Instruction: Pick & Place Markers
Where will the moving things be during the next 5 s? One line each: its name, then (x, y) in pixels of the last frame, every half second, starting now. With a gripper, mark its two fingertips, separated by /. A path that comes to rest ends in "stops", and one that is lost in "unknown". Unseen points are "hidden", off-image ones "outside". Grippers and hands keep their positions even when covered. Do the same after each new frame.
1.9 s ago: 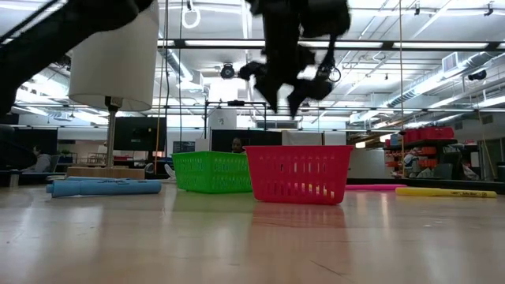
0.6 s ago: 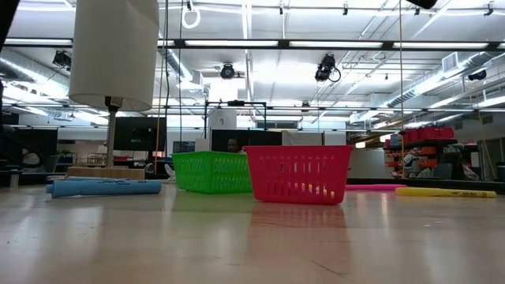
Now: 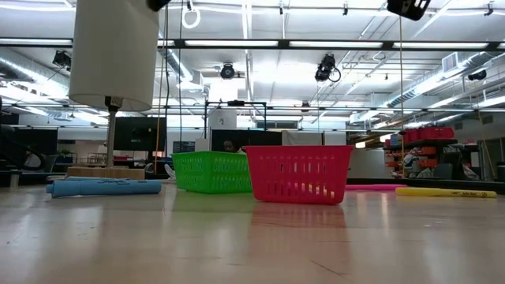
blue marker: (106, 188) (106, 188) (106, 188) (106, 188) (106, 188) (106, 188) (111, 175) (125, 114) (149, 90) (178, 99) (201, 110)
robot's left gripper: outside (94, 73)/(96, 60) (76, 105)/(82, 96) (109, 145)/(118, 142) (116, 179)/(125, 181) (112, 200)/(120, 204) (110, 202)/(114, 203) (140, 129)/(145, 127) (155, 94)/(161, 91) (183, 109)/(190, 106) (207, 114)/(213, 112)
robot's right gripper: outside/(394, 2) outside outside outside outside outside outside outside outside outside outside

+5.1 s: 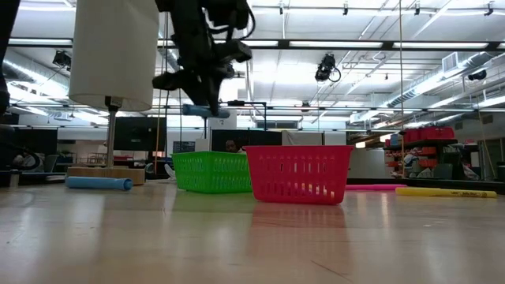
blue marker: (205, 112) (212, 138) (215, 151) (216, 182) stops
robot's left gripper: (209, 118)/(215, 116) (218, 143)/(223, 143) (218, 153)/(222, 155) (213, 153)/(228, 156) (217, 141)/(225, 141) (195, 120)/(188, 123) (187, 115)/(174, 117) (171, 114)/(155, 117) (124, 156)/(101, 161) (120, 177)/(95, 181) (101, 192)/(74, 193)

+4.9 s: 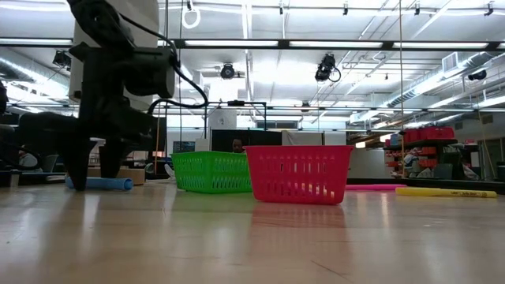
blue marker: (99, 183) (79, 182) (109, 139) (153, 82) (170, 100) (219, 125) (216, 149) (219, 170) (221, 181) stops
robot's left gripper: (103, 191)/(77, 193) (84, 194)/(75, 194) (116, 149)/(114, 148) (166, 81)/(170, 77) (172, 108)/(177, 107) (222, 130)/(227, 129) (217, 153)/(221, 154) (221, 172)/(226, 173) (217, 172)/(231, 175) (223, 149)/(236, 150) (233, 85)/(233, 77)

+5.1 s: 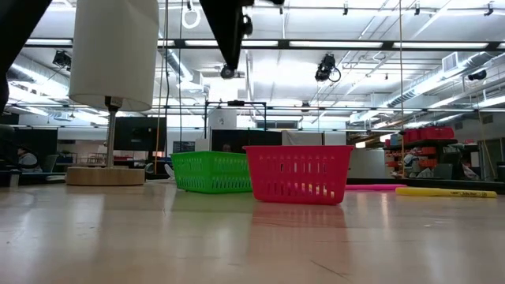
robot's left gripper: (233, 72)/(228, 62) (219, 50)/(205, 37) (223, 47)/(212, 30) (224, 43)/(216, 24) (242, 33)/(234, 17) (212, 43)/(205, 27) (185, 52)/(175, 37) (177, 56)/(162, 44) (180, 58)/(165, 48) (178, 57)/(161, 47) (176, 58)/(158, 46)

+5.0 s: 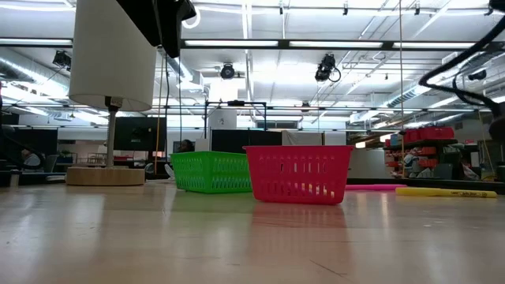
pinkish-red marker: hidden hidden hidden (497, 133) (446, 54) (400, 18) hidden hidden hidden hidden hidden
robot's left gripper: (176, 58)/(158, 46) (178, 61)/(162, 51) (180, 63)/(165, 53) (180, 62)/(167, 51) (181, 62)/(175, 48) (238, 21)/outside outside outside outside outside outside
robot's right gripper: outside outside outside outside (470, 58)/(471, 63) outside outside outside outside outside outside

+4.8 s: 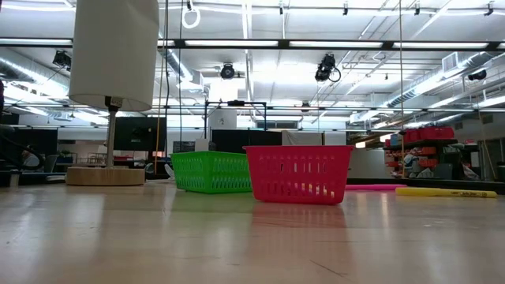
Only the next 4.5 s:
pinkish-red marker: hidden hidden hidden (231, 6) (223, 68) (221, 123) (226, 158) (226, 177) stops
robot's left gripper: outside outside outside (242, 7)/(245, 0) (227, 70)/(231, 67) (229, 128)/(234, 127) (229, 157)/(234, 158) (226, 158)/(237, 160) (242, 104)/(255, 102) (233, 7)/outside

